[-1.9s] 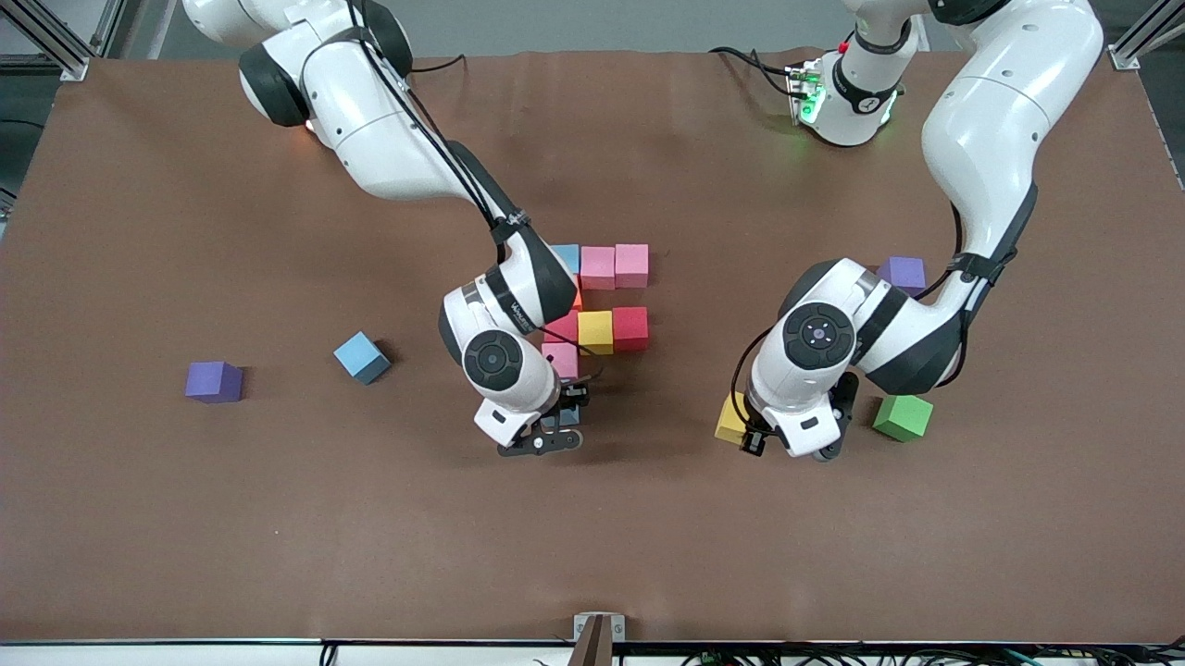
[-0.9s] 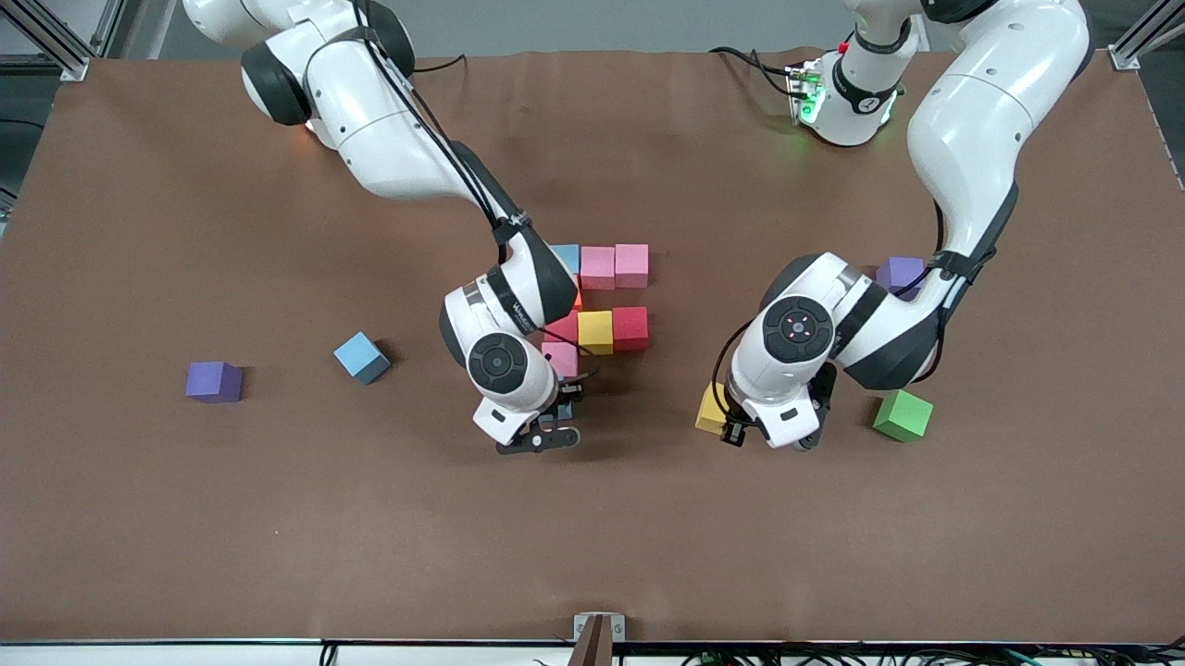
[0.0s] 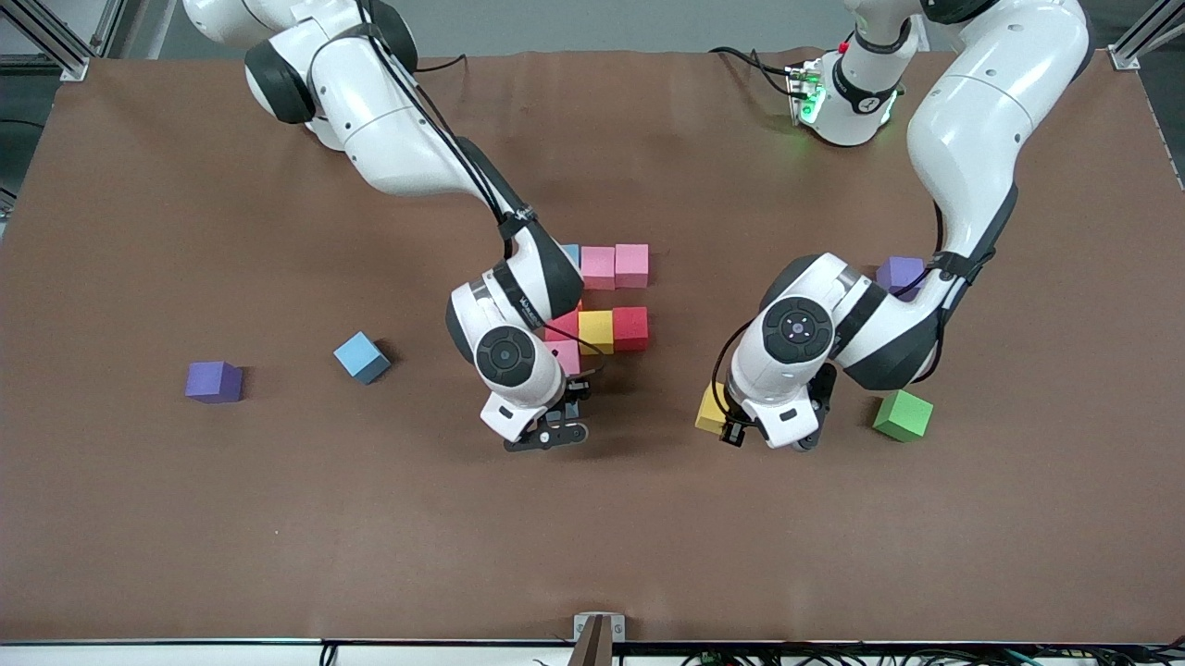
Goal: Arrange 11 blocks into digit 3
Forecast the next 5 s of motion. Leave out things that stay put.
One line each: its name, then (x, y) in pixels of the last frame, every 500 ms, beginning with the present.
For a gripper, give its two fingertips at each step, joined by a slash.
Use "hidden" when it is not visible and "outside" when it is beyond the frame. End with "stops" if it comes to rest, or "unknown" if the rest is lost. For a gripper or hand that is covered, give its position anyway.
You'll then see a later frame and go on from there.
yellow block: (717, 411) (717, 411) (715, 411) (715, 411) (715, 411) (712, 409) (679, 401) (641, 394) (617, 400) (607, 398) (602, 400)
robot's left gripper: (730, 429)/(739, 400) (730, 428)/(739, 399) (728, 428)/(738, 400) (728, 429)/(737, 400) (727, 428)/(736, 400) (727, 428)/(736, 400) (695, 419)/(701, 390) (656, 409)/(657, 381) (630, 412)/(630, 385) (620, 411)/(620, 383) (615, 415)/(617, 388)
robot's right gripper: (543, 402)/(571, 397) (547, 402)/(574, 398) (550, 401)/(577, 396) (547, 395)/(575, 390) (542, 396)/(581, 389) (498, 410)/(550, 404) (348, 417)/(407, 427) (260, 410)/(315, 431) (268, 399)/(316, 422) (233, 397)/(280, 423) (127, 380)/(183, 407)

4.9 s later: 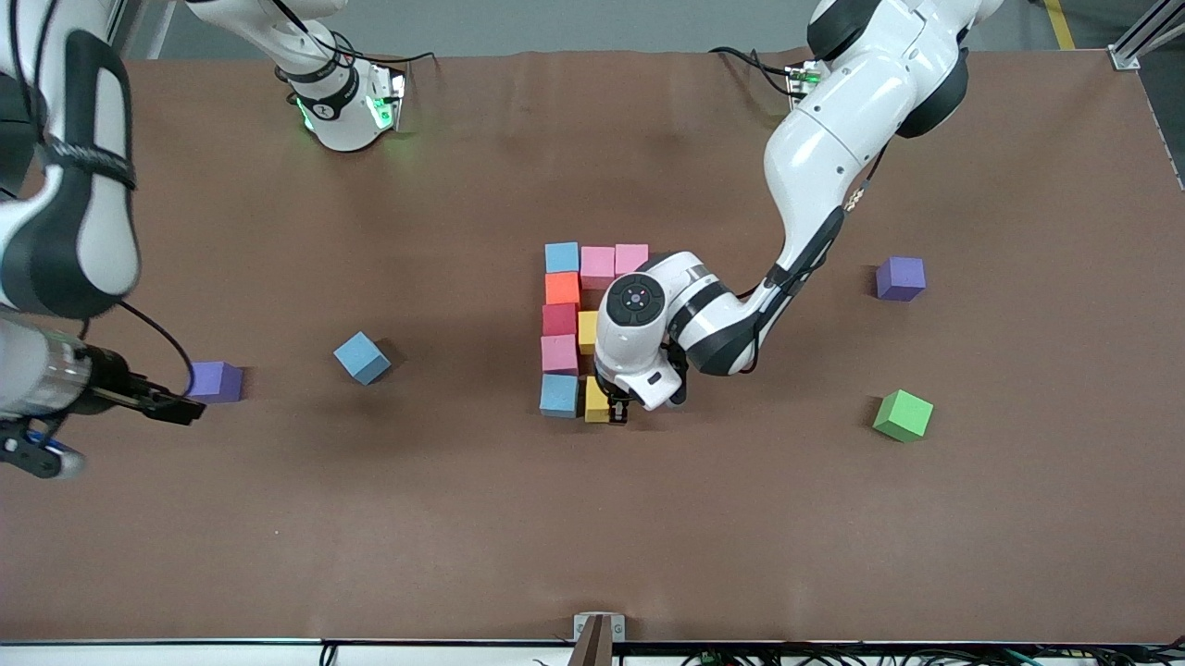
robot's left gripper: (616, 414)/(617, 387) (609, 415)/(611, 388) (609, 408)/(610, 382) (607, 407)/(609, 380) (607, 415)/(610, 376) (609, 420)/(613, 372) (669, 415)/(686, 362) (781, 418)/(812, 371) (876, 417)/(909, 378) (915, 427)/(938, 386) (926, 436)/(946, 395)
robot's right gripper: (144, 385)/(199, 411) (67, 346)/(124, 374) (53, 303)/(116, 321) (33, 288)/(102, 296) (36, 289)/(110, 295) (38, 292)/(115, 297) (30, 285)/(108, 291) stops

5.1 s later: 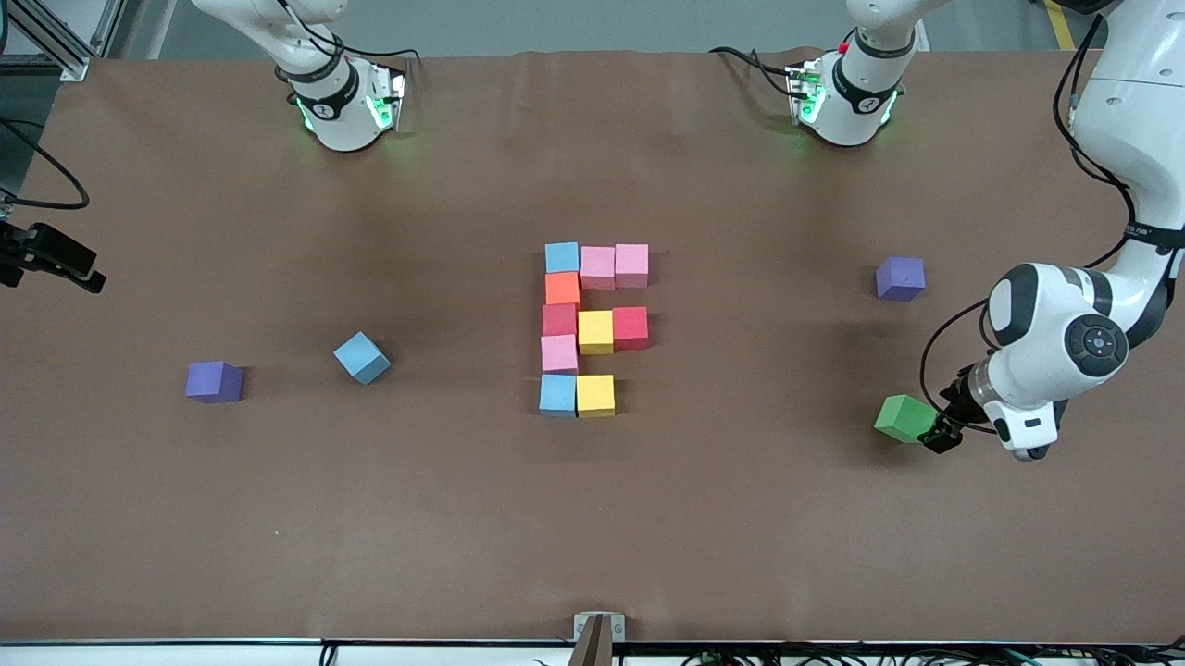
green block: (905, 418) (902, 414) (900, 414) (872, 419) (764, 415) (670, 397) (649, 394) (643, 405) (637, 403) stops
robot's left gripper: (927, 437)/(946, 396) (929, 442)/(948, 400) (916, 440)/(933, 398) (893, 435)/(904, 408) (775, 437)/(780, 409) (678, 412)/(679, 384) (659, 405)/(657, 378) (656, 416)/(652, 388) (649, 415)/(646, 387) stops

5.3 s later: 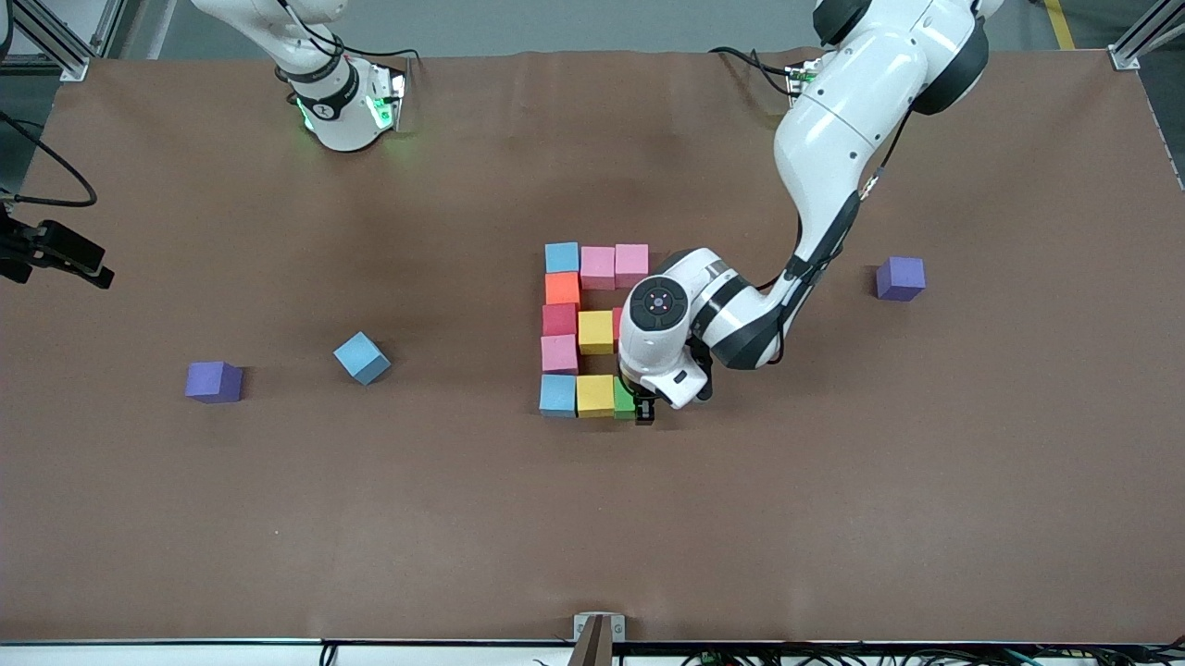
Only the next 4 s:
robot's left gripper: (642, 412)/(641, 380) (644, 421)/(645, 372) (687, 399)/(706, 345) (875, 374)/(925, 326) (1002, 289)/(1075, 263) (1004, 224)/(1081, 204) (987, 193)/(1063, 178) stops

